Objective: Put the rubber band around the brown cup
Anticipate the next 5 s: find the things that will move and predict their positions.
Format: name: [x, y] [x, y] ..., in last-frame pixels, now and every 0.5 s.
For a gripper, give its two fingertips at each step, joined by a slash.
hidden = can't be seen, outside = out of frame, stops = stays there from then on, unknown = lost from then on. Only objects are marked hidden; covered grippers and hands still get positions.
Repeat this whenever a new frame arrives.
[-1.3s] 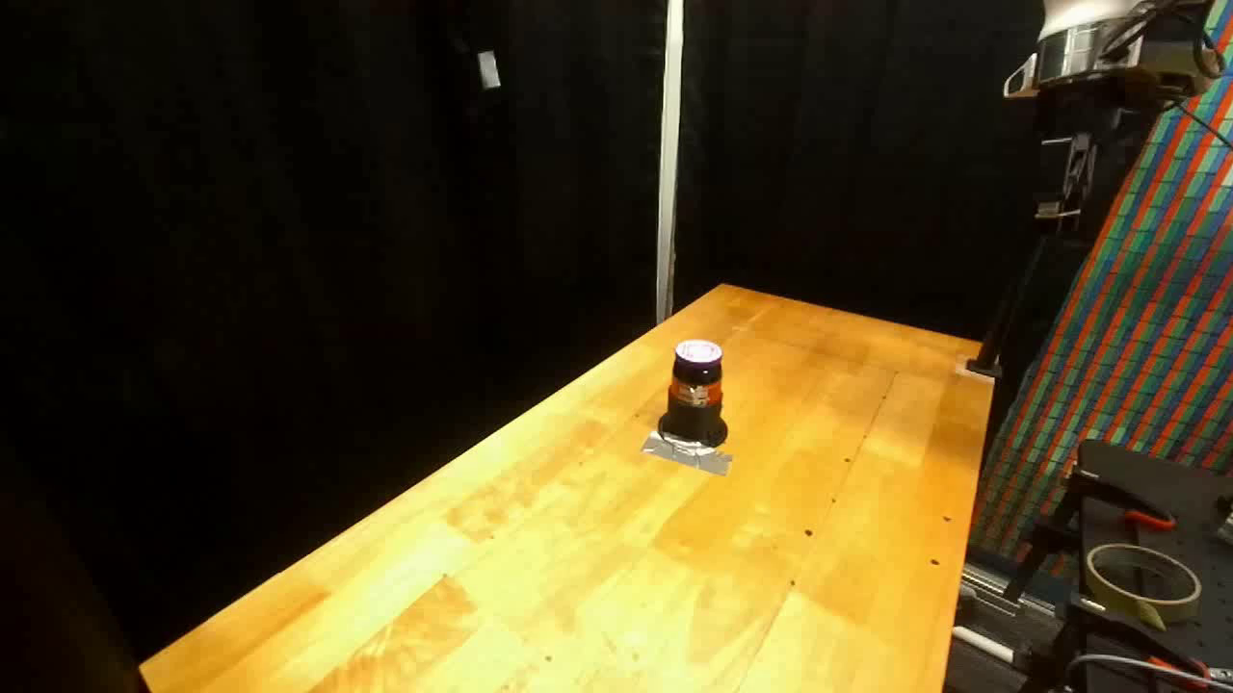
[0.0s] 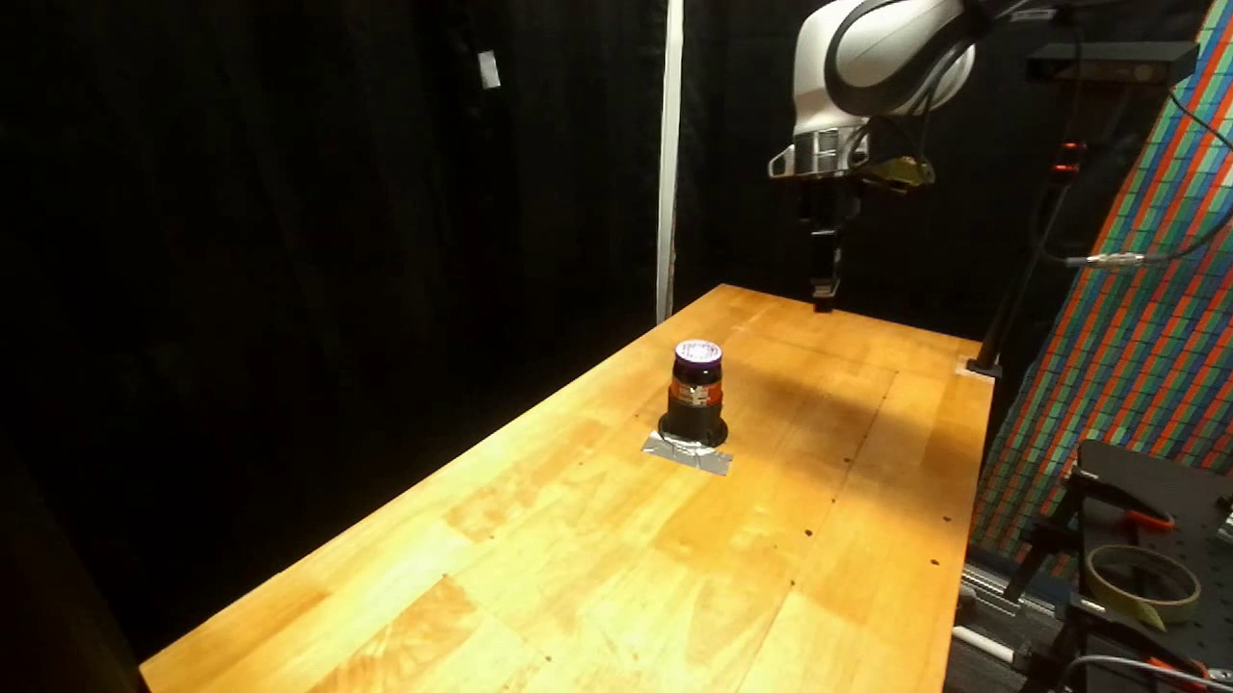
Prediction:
thin rubber band: [825, 300] [737, 311] [682, 332] [675, 353] [682, 363] [693, 367] [713, 372] [714, 377] [721, 376] [731, 366] [731, 351]
gripper: [831, 296]/[825, 311] [727, 307]/[716, 325] [688, 325]/[672, 343] [685, 352]/[666, 372] [697, 357]/[679, 380] [709, 359]/[696, 387] [745, 358]/[739, 391] [747, 358]/[746, 398] [754, 366]/[750, 405] [783, 371]/[782, 385] [780, 341]/[780, 346]

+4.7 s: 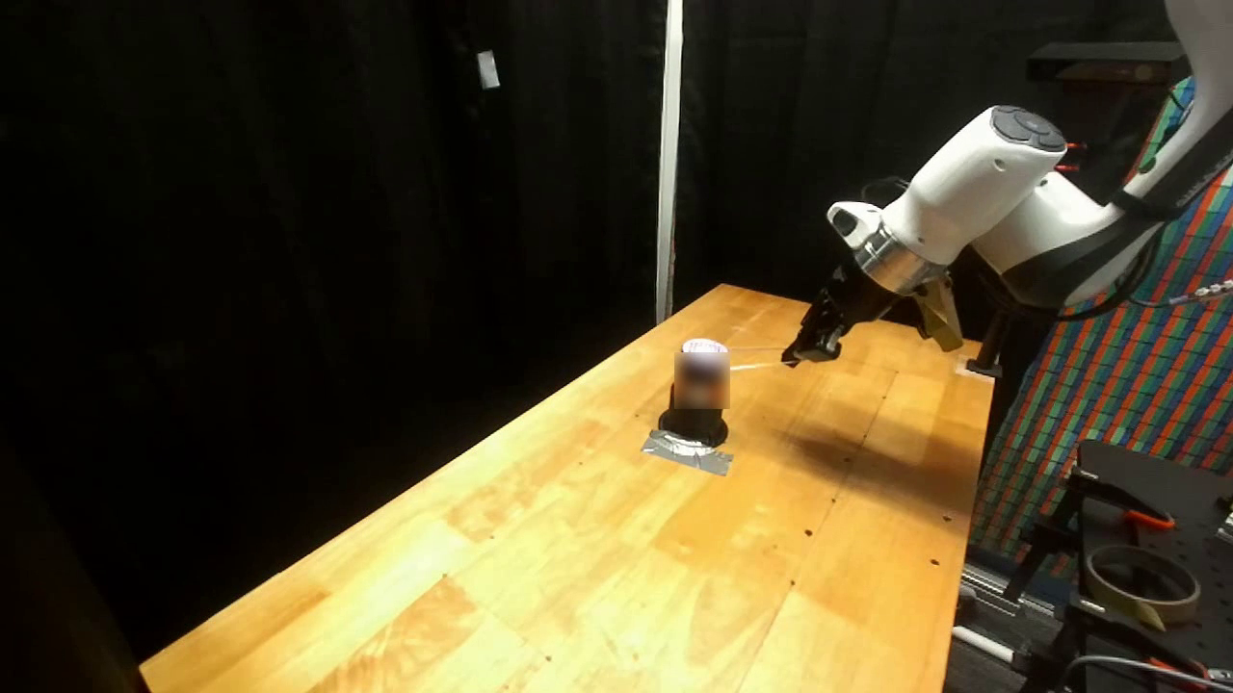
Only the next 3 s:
thin rubber band: [734, 360] [728, 344] [728, 343] [734, 361] [697, 372] stops
gripper: [786, 360]/[786, 364] [768, 323]/[768, 328] [770, 322]/[769, 326] [793, 364]/[792, 369] [769, 371]/[767, 377] [809, 378]/[803, 402] [863, 335]/[854, 382]

